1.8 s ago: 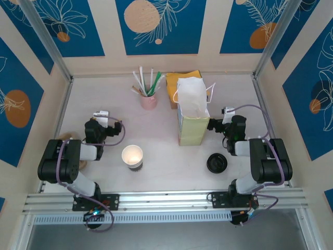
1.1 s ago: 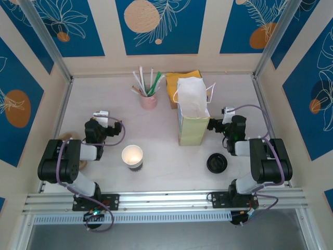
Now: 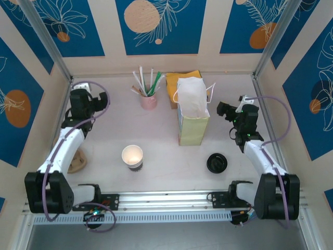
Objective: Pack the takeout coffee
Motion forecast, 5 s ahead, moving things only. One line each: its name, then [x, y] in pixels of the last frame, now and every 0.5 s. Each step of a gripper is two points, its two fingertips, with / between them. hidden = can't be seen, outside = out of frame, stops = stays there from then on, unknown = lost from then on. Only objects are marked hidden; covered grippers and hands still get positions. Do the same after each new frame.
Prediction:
single paper coffee cup: [133, 157] [133, 157] [133, 157] [133, 157] [133, 157] [133, 157] [133, 157] [126, 149] [119, 141] [112, 134] [116, 132]
stack of paper cups: [133, 160] [133, 160] [133, 160] [133, 160] [133, 160] [133, 160] [133, 160] [126, 152] [120, 145] [113, 137] [118, 136]
robot's left gripper: [85, 100]/[104, 95] [96, 121]/[113, 113] [108, 144]/[119, 140] [120, 154]/[125, 153] [121, 154]/[125, 153] [121, 155]/[125, 155] [123, 155]/[123, 155] [119, 149]/[119, 149] [108, 140]/[108, 140] [103, 134]/[103, 134] [107, 132]/[107, 132]
robot's right gripper: [223, 104]/[240, 109] [224, 101]/[238, 111] [214, 102]/[231, 110] [214, 105]/[231, 112] stops

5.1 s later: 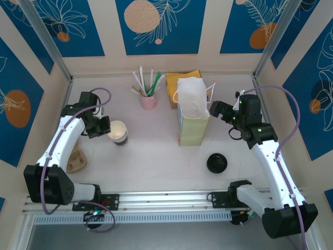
robot's right gripper: [215, 107]/[233, 113] [217, 102]/[236, 109] [176, 104]/[186, 101] [137, 119]/[143, 118] [126, 126]/[131, 126] [128, 126]/[132, 126] [129, 125]/[133, 126] [129, 127]/[133, 128] [126, 127]/[130, 128] [125, 129]/[130, 130] [124, 130]/[131, 132]

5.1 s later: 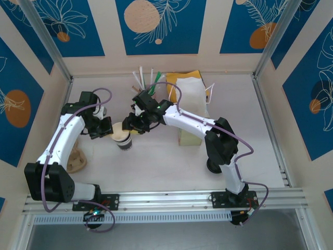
single paper coffee cup: [120, 133] [118, 129] [115, 125] [114, 120] [116, 114] [140, 123] [153, 146] [159, 153] stops
robot's left gripper: [111, 134]/[111, 134] [109, 131]/[109, 131] [106, 128]/[106, 128] [101, 122]/[101, 122] [104, 115]/[104, 115] [130, 122]/[130, 122] [144, 143]/[144, 143] [150, 150]/[150, 150] [148, 152]/[152, 152] [146, 138]/[160, 139] [139, 130]/[157, 131]
robot's right gripper: [124, 130]/[131, 132] [124, 129]/[132, 131] [126, 117]/[135, 118] [133, 108]/[144, 108] [144, 95]/[162, 91] [183, 95]/[204, 94] [200, 109]/[221, 111] [201, 109]/[221, 112] [200, 109]/[220, 112] [207, 109]/[227, 115] [214, 134]/[230, 142]

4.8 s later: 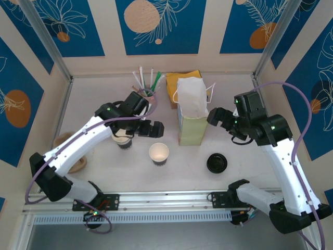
black plastic lid: [217, 163] [217, 163] [217, 163] [217, 163] [217, 163] [217, 161] [216, 157] [206, 147] [187, 132] [172, 119] [164, 111]
robot's left gripper: [141, 131]/[160, 133] [135, 133]/[154, 134] [129, 133]/[147, 133] [129, 131]/[148, 130] [130, 131]/[148, 130] [130, 131]/[148, 130] [131, 131]/[148, 130] [135, 126]/[151, 123] [147, 117]/[157, 110] [148, 118]/[153, 107] [150, 114]/[153, 102]
robot's right gripper: [212, 118]/[232, 128] [210, 154]/[221, 159] [205, 157]/[213, 160] [206, 158]/[213, 161] [208, 159]/[211, 160] [210, 159]/[211, 160] [210, 158]/[212, 158] [201, 142]/[203, 142] [176, 131]/[178, 131] [165, 119]/[166, 119] [159, 110]/[160, 110]

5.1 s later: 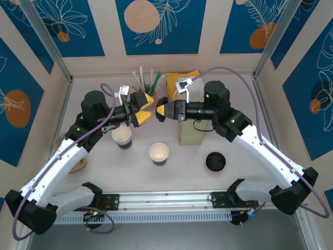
black plastic lid: [162, 109] [160, 104] [158, 102] [157, 101] [157, 101] [157, 101] [157, 104] [155, 114] [152, 126] [152, 137] [156, 146]
robot's left gripper: [150, 113]/[153, 100] [153, 111]/[154, 97] [154, 108]/[154, 93] [154, 107]/[154, 92] [155, 105]/[155, 92] [156, 104]/[155, 93] [156, 105]/[155, 95] [148, 114]/[153, 107] [144, 126]/[154, 123] [145, 135]/[157, 136] [149, 142]/[161, 147]
robot's right gripper: [158, 109]/[159, 109] [158, 102]/[158, 102] [157, 102]/[157, 102] [155, 102]/[156, 102] [154, 102]/[154, 102] [154, 102]/[154, 102] [156, 103]/[157, 102] [166, 105]/[173, 104] [176, 108]/[187, 109] [187, 109]/[200, 111] [193, 114]/[207, 118]

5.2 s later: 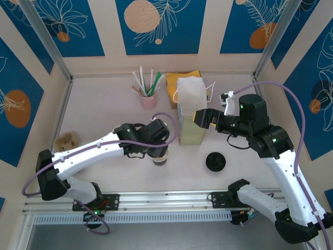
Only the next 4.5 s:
robot's left gripper: [150, 143]/[162, 148] [152, 145]/[163, 151] [153, 147]/[164, 153] stops
robot's right gripper: [194, 116]/[209, 119] [194, 120]/[208, 123] [194, 120]/[208, 124] [194, 121]/[208, 124] [194, 121]/[208, 124] [193, 122]/[208, 125] [193, 122]/[208, 126] [193, 122]/[207, 126] stops

